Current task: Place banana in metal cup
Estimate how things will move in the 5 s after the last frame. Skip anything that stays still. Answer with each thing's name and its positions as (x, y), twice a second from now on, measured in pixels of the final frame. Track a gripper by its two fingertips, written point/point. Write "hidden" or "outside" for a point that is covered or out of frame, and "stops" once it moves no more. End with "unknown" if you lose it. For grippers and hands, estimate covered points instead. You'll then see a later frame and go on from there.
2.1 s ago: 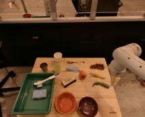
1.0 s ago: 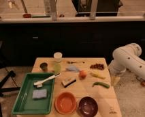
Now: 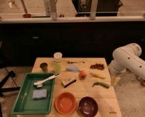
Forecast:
robot's right gripper: (112, 85)/(108, 69) (111, 85)/(108, 69) (105, 84)/(106, 70) (102, 83)/(105, 72) (100, 82)/(105, 72) (97, 81)/(104, 72) (96, 80)/(102, 72) (96, 79)/(101, 73) (95, 78)/(100, 72) (96, 77)/(101, 71) (97, 78)/(101, 73)

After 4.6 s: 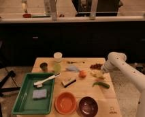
yellow banana: (98, 76) (98, 76) (97, 76) (98, 76) (96, 73) (90, 71) (85, 69) (84, 69) (82, 65) (77, 62) (71, 62)
robot's right gripper: (96, 77)/(101, 72) (97, 78)/(102, 73) (99, 78)/(101, 76) (101, 76)/(101, 76) (101, 74)/(102, 74) (95, 72)/(95, 71) (88, 70)/(88, 69) (88, 70)/(88, 69) (86, 66)/(86, 65) (80, 62)/(81, 61) (73, 61)/(73, 61)

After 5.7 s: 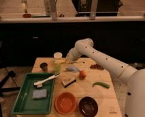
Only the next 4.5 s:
yellow banana: (62, 62) (61, 62) (59, 62) (53, 62) (47, 62) (45, 62) (43, 63) (42, 63) (42, 64) (41, 64)
robot's right gripper: (67, 61)/(67, 61) (67, 61)/(66, 61) (64, 62)/(64, 61) (57, 61)/(56, 60) (51, 60)/(51, 59) (48, 61)/(48, 60) (47, 62)/(46, 61) (45, 62)/(45, 62) (45, 64)/(44, 62) (47, 67)/(43, 59)

